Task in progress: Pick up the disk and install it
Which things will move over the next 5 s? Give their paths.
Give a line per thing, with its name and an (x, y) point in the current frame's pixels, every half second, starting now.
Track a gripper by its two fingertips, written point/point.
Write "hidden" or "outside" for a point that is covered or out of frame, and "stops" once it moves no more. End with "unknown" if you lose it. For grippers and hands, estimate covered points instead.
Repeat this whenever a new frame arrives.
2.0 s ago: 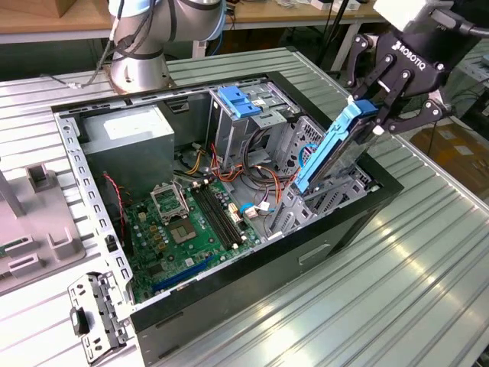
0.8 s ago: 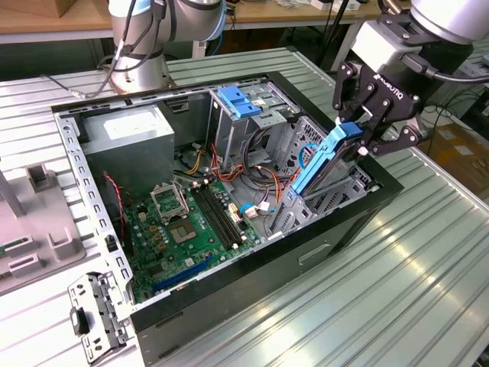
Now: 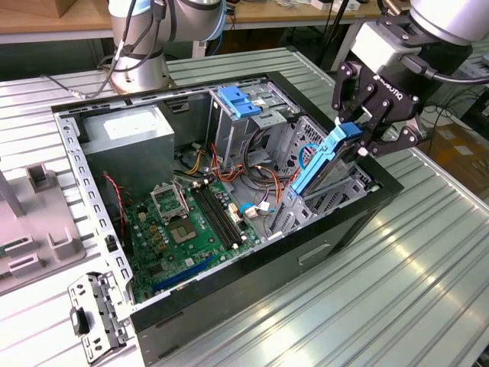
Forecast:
hard disk in blue caddy: (329, 166) (313, 190) (306, 200) stops
gripper: (337, 142)/(349, 157) (335, 138)/(353, 160) (337, 141)/(351, 158) (342, 148)/(345, 152) (343, 149)/(343, 150) (343, 149)/(343, 150) (343, 149)/(344, 150) (344, 150)/(345, 150) (345, 151)/(345, 152) (345, 154)/(346, 155) (347, 157)/(347, 157)

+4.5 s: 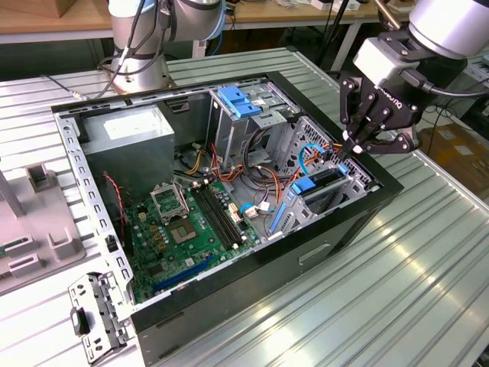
gripper: (345, 154)/(346, 155) (347, 157)/(347, 157) (347, 159)/(347, 159) (347, 159)/(348, 160) (347, 159)/(348, 160) (347, 159)/(348, 160) (343, 155)/(352, 165) stops

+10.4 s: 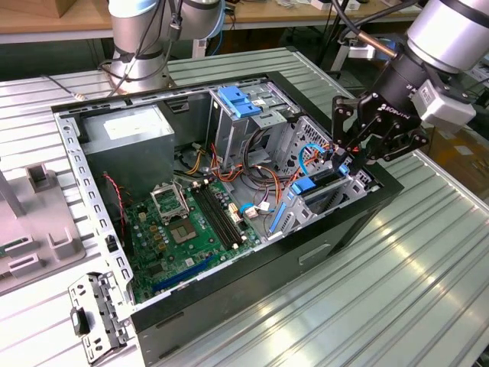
gripper: (337, 163)/(353, 168) (337, 163)/(353, 168) (338, 163)/(354, 168) (341, 162)/(357, 166) (346, 160)/(361, 165) (351, 157)/(366, 162) (354, 156)/(370, 161) (358, 154)/(373, 159) (361, 152)/(376, 157) (361, 151)/(376, 155) (360, 148)/(375, 152)

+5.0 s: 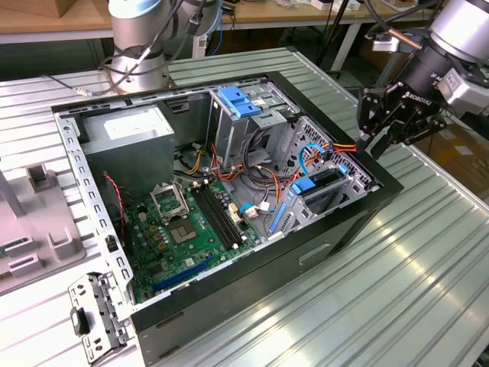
gripper: (360, 148)/(375, 152) (358, 143)/(373, 148) (357, 142)/(371, 147) (355, 142)/(369, 147) (355, 144)/(368, 148) (354, 144)/(368, 148) (357, 145)/(366, 148) (359, 146)/(363, 147) stops

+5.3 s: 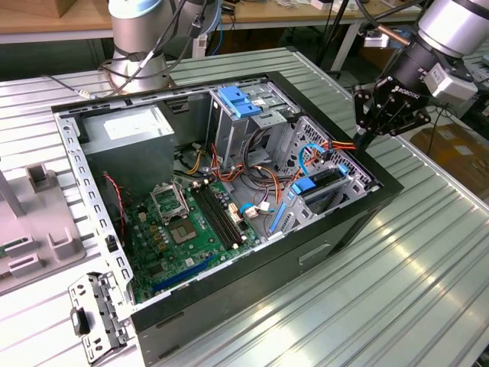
multicolored power cable: (324, 150) (321, 149) (318, 150) (316, 151) (313, 152) (311, 153) (309, 154) (308, 155) (306, 156) stops
gripper: (357, 142)/(361, 144) (355, 143)/(359, 144) (353, 144)/(357, 145) (348, 146)/(352, 148) (347, 148)/(351, 149) (345, 150)/(349, 151) (342, 151)/(346, 153) (339, 153)/(344, 154) (338, 154)/(343, 155) (337, 155)/(341, 156) (335, 157)/(339, 158)

